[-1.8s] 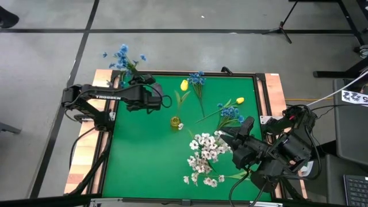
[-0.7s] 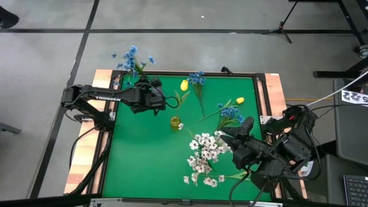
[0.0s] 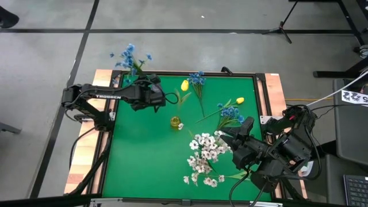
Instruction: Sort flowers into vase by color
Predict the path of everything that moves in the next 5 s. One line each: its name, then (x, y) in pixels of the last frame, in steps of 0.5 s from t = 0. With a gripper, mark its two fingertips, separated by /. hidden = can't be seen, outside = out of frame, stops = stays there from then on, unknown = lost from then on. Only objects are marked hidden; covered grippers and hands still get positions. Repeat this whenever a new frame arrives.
blue flower bunch: (133, 65) (133, 65) (135, 66) (138, 69) (142, 72) (144, 75) (144, 80) (145, 81) (147, 80) (146, 80) (148, 77)
yellow tulip: (182, 97) (182, 97) (182, 98) (185, 99) (187, 101) (189, 101) (189, 101) (189, 101) (190, 106) stops
robot's left gripper: (143, 73)/(143, 73) (142, 73)/(142, 73) (143, 73)/(143, 73) (148, 76)/(148, 76) (151, 80)/(151, 80) (152, 82)/(151, 83) (153, 83)/(150, 84) (154, 83)/(149, 85) (157, 81)/(150, 84) (156, 81)/(150, 85) (152, 82)/(152, 82)

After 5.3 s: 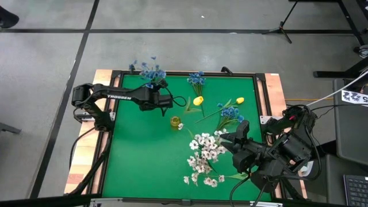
robot's left gripper: (152, 81)/(152, 81) (152, 81)/(151, 82) (155, 82)/(150, 86) (161, 91)/(155, 97) (159, 103)/(156, 110) (156, 114)/(158, 124) (151, 114)/(155, 126) (145, 111)/(147, 123) (144, 106)/(148, 117) stops
robot's right gripper: (221, 142)/(220, 135) (221, 144)/(220, 137) (221, 147)/(219, 140) (221, 147)/(219, 140) (220, 139)/(220, 132) (223, 103)/(226, 96) (244, 55)/(249, 48) (220, 75)/(222, 70) (208, 96)/(209, 92) (201, 104)/(203, 97) (200, 104)/(203, 96)

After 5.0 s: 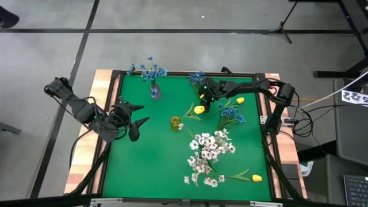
blue flower bunch: (198, 88) (197, 87) (194, 80) (206, 54) (219, 49) (213, 63) (197, 74) (181, 85) (175, 91) (174, 93) (173, 93)
robot's left gripper: (145, 107)/(150, 117) (145, 107)/(150, 117) (145, 107)/(150, 117) (148, 107)/(153, 117) (165, 99)/(167, 112) (181, 97)/(181, 110) (183, 96)/(182, 108) (182, 95)/(181, 108) (183, 94)/(183, 106) stops
robot's right gripper: (200, 104)/(203, 96) (201, 101)/(203, 98) (203, 95)/(204, 95) (214, 68)/(214, 68) (225, 65)/(225, 65) (209, 90)/(209, 90) (193, 96)/(193, 96) (183, 101)/(183, 100) (183, 104)/(183, 103) stops

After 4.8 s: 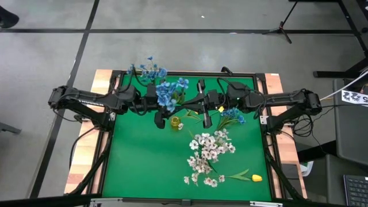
blue flower bunch: (173, 94) (173, 90) (174, 86) (169, 83) (158, 93) (156, 99) (155, 85) (156, 71) (154, 65) (150, 67) (150, 66)
robot's left gripper: (185, 94)/(185, 107) (185, 94)/(185, 105) (185, 97)/(185, 98) (179, 89)/(179, 90) (163, 103)/(163, 103) (155, 113)/(156, 114) (153, 95)/(153, 95) (155, 81)/(156, 81) (154, 72)/(154, 72) (152, 75)/(152, 75) (151, 73)/(151, 74)
robot's right gripper: (181, 105)/(181, 105) (181, 106)/(181, 105) (181, 107)/(181, 105) (190, 110)/(188, 102) (210, 100)/(210, 91) (210, 102)/(209, 93) (210, 102)/(209, 93) (210, 103)/(209, 95) stops

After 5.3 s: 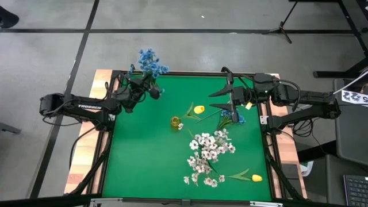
blue flower bunch: (152, 76) (151, 76) (149, 76) (150, 76) (152, 77) (155, 78) (157, 80) (159, 82) (161, 85) (156, 79) (157, 77)
blue flower bunch: (149, 66) (144, 67) (144, 68) (146, 70) (147, 73) (148, 77) (149, 80) (151, 83) (152, 85) (147, 78) (148, 76)
purple glass vase: (154, 91) (153, 91) (151, 92) (151, 93) (152, 94) (154, 96) (156, 98) (158, 100) (159, 102) (157, 97) (156, 94)
robot's left gripper: (152, 73)/(152, 73) (149, 75)/(149, 75) (148, 78)/(149, 78) (149, 81)/(149, 81) (149, 85)/(150, 85) (149, 84)/(153, 86) (148, 82)/(156, 88) (150, 84)/(157, 89) (152, 86)/(159, 93) (148, 80)/(155, 85) (149, 78)/(156, 83)

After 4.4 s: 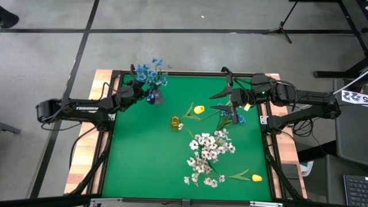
blue flower bunch: (147, 78) (148, 76) (148, 74) (147, 72) stops
blue flower bunch: (228, 117) (228, 117) (228, 117) (228, 117) (228, 117) (228, 117) (228, 117) (228, 117) (228, 117) (232, 120) (238, 115)
purple glass vase: (157, 97) (156, 95) (156, 92) (155, 91) stops
robot's left gripper: (148, 81)/(156, 85) (147, 76)/(154, 80) (149, 84)/(156, 89) (147, 95)/(154, 100) (152, 109)/(156, 114) stops
robot's right gripper: (210, 107)/(209, 99) (210, 106)/(209, 98) (210, 106)/(210, 98) (211, 107)/(211, 99) (222, 111)/(221, 105) (224, 117)/(222, 111) (220, 124)/(218, 118) (218, 128)/(216, 123) (220, 131)/(218, 126) (221, 126)/(220, 125) (228, 118)/(227, 117)

